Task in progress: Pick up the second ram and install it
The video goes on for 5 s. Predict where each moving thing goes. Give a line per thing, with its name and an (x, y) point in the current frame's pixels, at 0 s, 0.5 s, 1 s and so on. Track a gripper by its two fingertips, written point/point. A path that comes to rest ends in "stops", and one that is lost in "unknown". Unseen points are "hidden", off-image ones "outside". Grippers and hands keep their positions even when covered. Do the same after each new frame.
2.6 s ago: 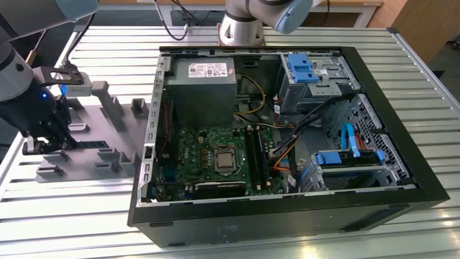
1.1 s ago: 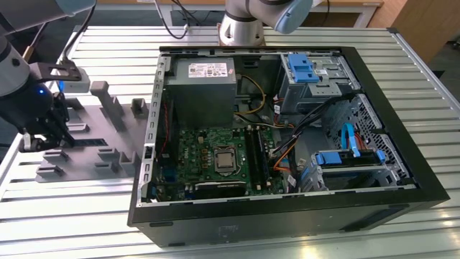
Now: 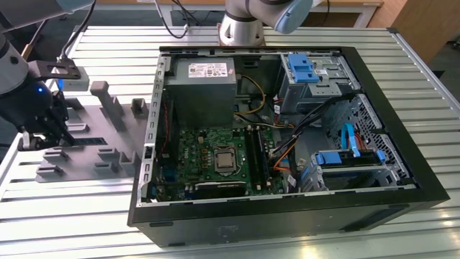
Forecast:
RAM stick: (73, 142) (72, 142) (72, 141) (71, 141) (70, 139) (69, 138) (68, 136) stops
gripper: (70, 143)/(70, 145) (70, 143)/(69, 145) (70, 143)/(69, 144) (69, 142)/(69, 144) (68, 140)/(67, 142) (67, 139)/(66, 141) (66, 138)/(65, 140) stops

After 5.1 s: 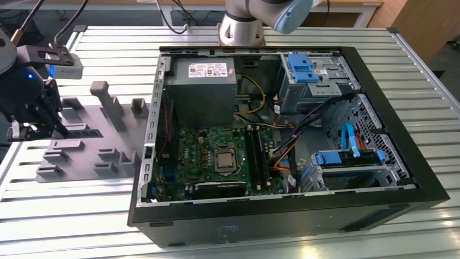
RAM stick: (66, 135) (64, 132) (62, 130) (60, 127) (58, 125) (55, 120) (50, 115) (45, 109) (40, 104) (35, 98) (29, 91)
gripper: (64, 136)/(64, 138) (64, 135)/(63, 137) (62, 133)/(61, 135) (60, 131)/(59, 133) (57, 127)/(56, 129) (53, 124)/(52, 125) (48, 118)/(48, 120) (44, 113)/(43, 114) (39, 107)/(38, 109) (34, 101)/(33, 103) (28, 95)/(27, 97)

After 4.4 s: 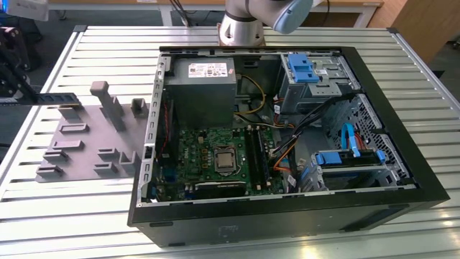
RAM stick: (37, 99) (30, 92) (24, 85) (19, 78) (19, 78) (21, 78) (24, 78) (29, 78) (33, 78) (38, 78) (43, 78)
gripper: (35, 103)/(34, 105) (29, 96)/(28, 98) (23, 89)/(22, 91) (18, 83)/(17, 85) (17, 82)/(16, 85) (18, 82)/(17, 84) (23, 82)/(21, 84) (28, 82)/(26, 84) (33, 82)/(32, 84) (38, 82)/(37, 84) (42, 82)/(41, 84)

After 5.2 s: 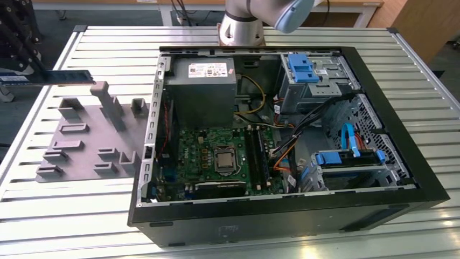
RAM stick: (45, 78) (48, 77) (51, 77) (54, 77) (57, 77) (60, 77) (63, 77) (66, 77) (69, 77) (72, 77) (74, 77)
gripper: (45, 82)/(44, 84) (49, 82)/(48, 84) (52, 82)/(51, 84) (55, 82)/(54, 84) (59, 82)/(58, 84) (61, 82)/(61, 84) (64, 82)/(64, 84) (67, 82)/(66, 84) (70, 82)/(69, 84) (73, 81)/(72, 84) (75, 81)/(74, 83)

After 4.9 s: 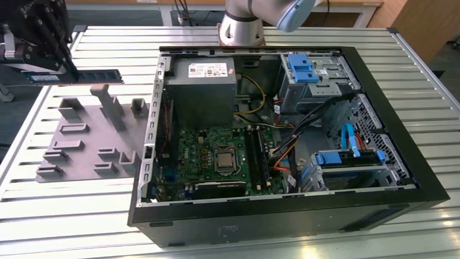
RAM stick: (73, 77) (76, 77) (79, 77) (81, 77) (83, 77) (85, 77) (89, 76) (93, 76) (99, 76) (106, 76) (109, 76)
gripper: (75, 81)/(74, 83) (77, 81)/(77, 83) (80, 81)/(79, 83) (82, 81)/(81, 83) (84, 81)/(83, 83) (86, 81)/(85, 83) (89, 81)/(88, 83) (94, 81)/(93, 83) (101, 81)/(100, 83) (106, 81)/(106, 83) (109, 81)/(108, 83)

